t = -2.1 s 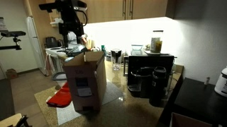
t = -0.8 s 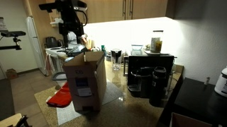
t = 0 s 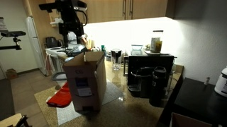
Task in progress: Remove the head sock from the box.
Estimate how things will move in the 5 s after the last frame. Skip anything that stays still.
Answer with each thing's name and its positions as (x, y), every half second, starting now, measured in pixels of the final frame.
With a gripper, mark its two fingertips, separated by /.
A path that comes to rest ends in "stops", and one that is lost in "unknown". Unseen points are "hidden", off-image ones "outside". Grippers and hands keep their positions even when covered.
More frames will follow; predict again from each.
gripper: (79, 44)/(67, 43) (79, 44)/(67, 43) (79, 44)/(67, 43) (80, 45)/(69, 44) (87, 51)/(78, 51) (90, 55)/(84, 55) (88, 61)/(84, 61) (89, 68)/(84, 67) (92, 70)/(87, 68) (92, 70)/(87, 69) (90, 75)/(86, 74)

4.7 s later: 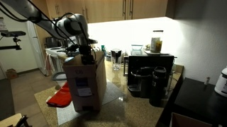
black and white pom-pom beanie: hidden hidden hidden hidden (88, 71) (89, 64) (90, 54) (89, 48) (86, 43) (81, 37) (75, 36)
gripper: (92, 71)/(87, 70) (90, 76)/(86, 75) (88, 76)/(88, 76) (87, 66)/(87, 66) (85, 58)/(85, 58) (86, 51)/(86, 51) (88, 40)/(88, 40) (87, 33)/(87, 33) (86, 26)/(86, 26) (81, 20)/(81, 20) (73, 20)/(73, 20)

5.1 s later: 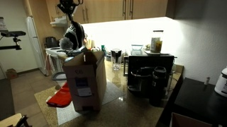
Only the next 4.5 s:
black and white pom-pom beanie: (73, 37) (69, 38) (65, 42) (63, 52) (65, 90) stops
gripper: (71, 21)/(71, 21) (66, 22)/(66, 22) (62, 26)/(62, 26) (60, 35)/(60, 35) (64, 39)/(57, 39) (71, 38)/(59, 38) (78, 39)/(66, 39) (81, 42)/(70, 43) (82, 46)/(73, 46) (81, 46)/(74, 46)

